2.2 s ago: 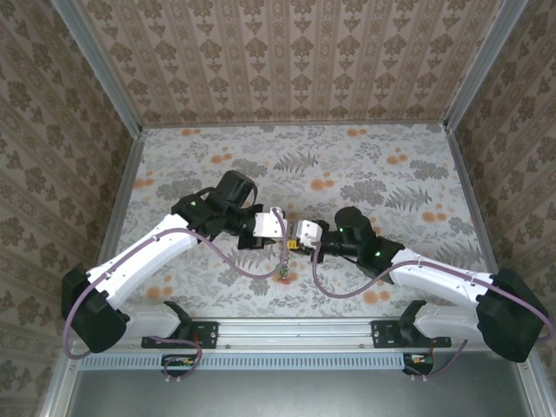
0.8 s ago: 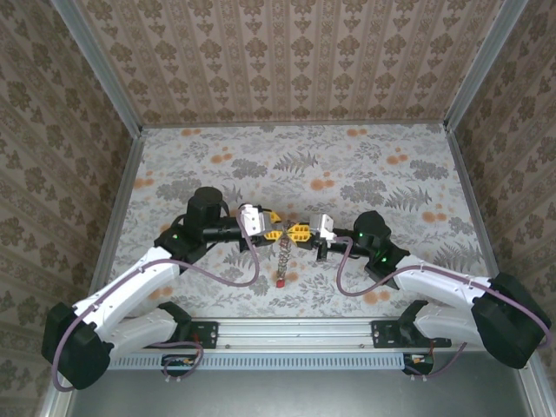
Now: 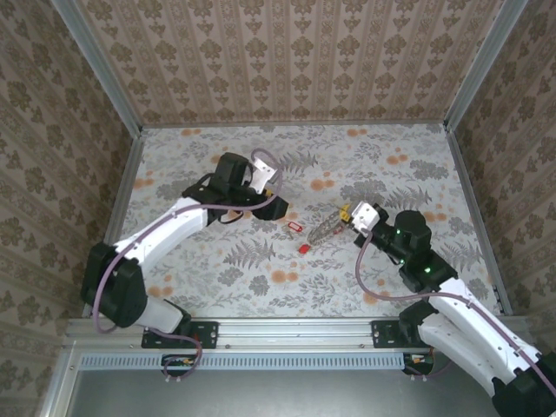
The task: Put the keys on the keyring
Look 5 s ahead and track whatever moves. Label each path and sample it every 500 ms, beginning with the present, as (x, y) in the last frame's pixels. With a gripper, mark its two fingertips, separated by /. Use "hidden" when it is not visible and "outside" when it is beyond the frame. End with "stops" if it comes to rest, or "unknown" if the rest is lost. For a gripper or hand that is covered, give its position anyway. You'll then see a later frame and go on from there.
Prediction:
large metal keyring with small rings and tags: (326, 229) (348, 218) (341, 224) (339, 225) (338, 227) (336, 234) (318, 248) (308, 253) (300, 252) (300, 249) (300, 248)
robot's left gripper: (274, 198)/(287, 207) (274, 221)/(285, 221) (281, 223)/(289, 223) (287, 226)/(288, 226) (289, 222)/(289, 222) (287, 221)/(287, 221) (289, 207)/(289, 207) (293, 222)/(293, 222) (295, 225)/(295, 225) (294, 230)/(294, 230) (294, 233)/(294, 233)
robot's right gripper: (341, 209)/(341, 209) (358, 199)/(358, 199) (356, 202)/(356, 202) (355, 202)/(356, 202) (354, 203)/(355, 203) (347, 209)/(347, 209) (318, 226)/(318, 226) (304, 231)/(304, 231) (300, 230)/(300, 230) stops

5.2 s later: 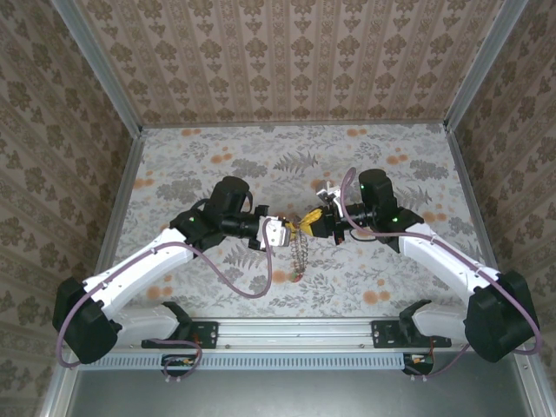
large metal keyring with small rings and tags: (300, 248) (305, 248) (307, 252) (297, 252) (295, 250) (293, 249) (291, 249) (289, 251) (288, 253) (287, 253) (282, 252)
key with red tag: (294, 235) (300, 237) (305, 239) (299, 241) (296, 240) (292, 239) (290, 239) (289, 241) stops
robot's left gripper: (294, 234)/(294, 234) (292, 239)/(292, 239) (292, 216)/(293, 233) (295, 228)/(294, 239) (296, 228)/(296, 230) (291, 226)/(291, 226) (286, 233)/(286, 233) stops
robot's right gripper: (301, 225)/(301, 225) (306, 227)/(306, 227) (306, 232)/(306, 232) (301, 231)/(301, 231) (298, 229)/(298, 229) (297, 234)/(299, 222) (300, 238)/(301, 229) (291, 238)/(292, 231) (290, 236)/(290, 235) stops

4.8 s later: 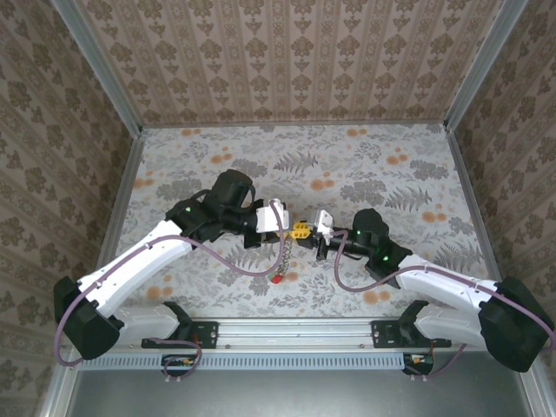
large metal keyring with small rings and tags: (285, 251) (277, 254) (272, 254) (276, 254) (283, 253) (280, 251) stops
key with red tag: (287, 241) (285, 244) (279, 244) (278, 243) (279, 240) (277, 236) (275, 232) (274, 231) (273, 231) (273, 233) (273, 236)
robot's left gripper: (286, 229)/(286, 234) (281, 234)/(281, 234) (275, 237)/(275, 237) (275, 236)/(275, 240) (271, 237)/(272, 242) (269, 224)/(270, 240) (276, 228)/(276, 228) (273, 226)/(274, 235) (270, 219)/(273, 233) (269, 230)/(269, 231) (271, 232)/(271, 232)
robot's right gripper: (289, 231)/(289, 231) (286, 236)/(288, 226) (281, 243)/(282, 234) (278, 237)/(278, 236) (280, 231)/(280, 230) (279, 226)/(279, 226) (279, 226)/(279, 226) (282, 217)/(282, 217) (281, 217)/(281, 217) (278, 230)/(278, 229) (277, 229)/(277, 229)

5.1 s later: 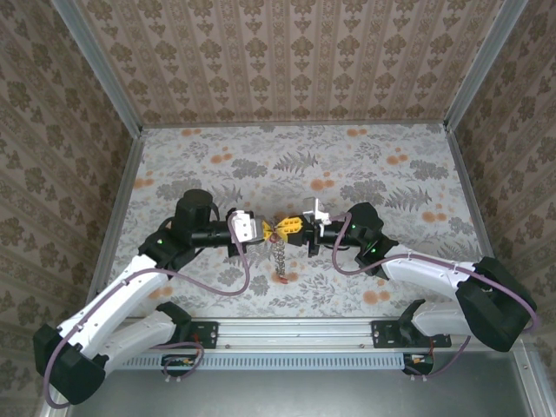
large metal keyring with small rings and tags: (279, 249) (277, 243) (275, 244) (273, 245) (275, 246) (276, 246) (269, 245) (265, 250) (267, 256) (273, 254) (270, 252)
robot's left gripper: (271, 232)/(271, 232) (271, 229)/(271, 229) (256, 218)/(260, 230) (260, 219)/(263, 233) (267, 224)/(268, 233) (267, 219)/(269, 227) (267, 223)/(267, 223) (263, 230)/(263, 231) (264, 235)/(264, 235) (267, 237)/(267, 237) (260, 227)/(261, 238)
robot's right gripper: (277, 229)/(277, 228) (276, 216)/(276, 216) (275, 215)/(276, 214) (274, 222)/(274, 222) (273, 224)/(274, 223) (272, 225)/(272, 224) (271, 227)/(273, 219) (279, 242)/(281, 230) (272, 243)/(274, 232) (271, 236)/(271, 236) (270, 235)/(270, 235)

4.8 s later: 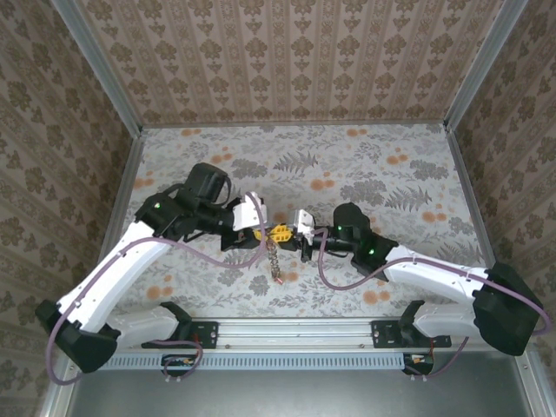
large metal keyring with small rings and tags: (272, 252) (267, 251) (261, 252) (260, 261) (263, 260) (262, 259) (262, 258) (265, 253) (260, 255) (253, 260) (266, 266)
robot's left gripper: (266, 230)/(266, 239) (262, 224)/(263, 236) (264, 228)/(264, 228) (257, 237)/(257, 237) (256, 236)/(256, 245) (253, 236)/(254, 244) (254, 233)/(254, 233) (258, 231)/(258, 231) (250, 235)/(250, 235) (247, 236)/(247, 236) (246, 236)/(250, 255)
robot's right gripper: (270, 235)/(270, 235) (269, 231)/(269, 231) (269, 231)/(269, 228) (259, 240)/(260, 235) (260, 242)/(260, 242) (262, 237)/(262, 236) (260, 230)/(260, 230) (258, 222)/(258, 222) (259, 233)/(259, 232) (260, 243)/(260, 243) (262, 246)/(262, 246)

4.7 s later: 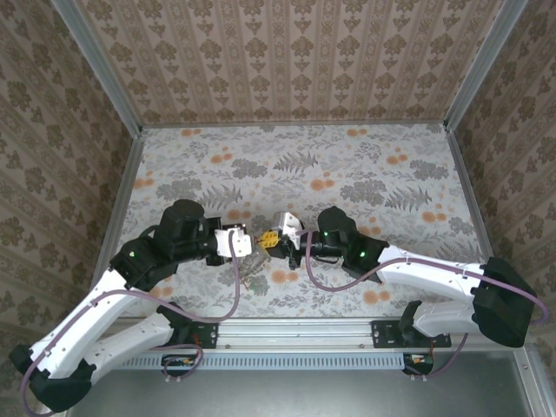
large metal keyring with small rings and tags: (254, 261) (274, 270) (276, 267) (278, 265) (279, 263) (280, 262) (270, 255) (257, 248) (246, 231) (242, 204) (264, 204)
key with red tag: (260, 249) (275, 255) (275, 255) (276, 255) (275, 254) (272, 252) (270, 249) (269, 247) (268, 236) (260, 215) (269, 220)
robot's left gripper: (247, 233)/(247, 237) (250, 239)/(254, 259) (267, 238)/(272, 259) (273, 244)/(275, 256) (273, 245)/(276, 260) (274, 256)/(274, 258) (268, 250)/(268, 251) (252, 233)/(252, 234) (227, 196)/(227, 196) (218, 158)/(218, 158) (239, 157)/(239, 158)
robot's right gripper: (259, 243)/(259, 243) (268, 245)/(268, 244) (272, 242)/(272, 242) (272, 242)/(272, 241) (272, 242)/(272, 241) (273, 243)/(273, 242) (278, 247)/(278, 246) (277, 244)/(277, 238) (308, 233)/(318, 212) (334, 221)/(362, 200) (349, 211)/(382, 198)

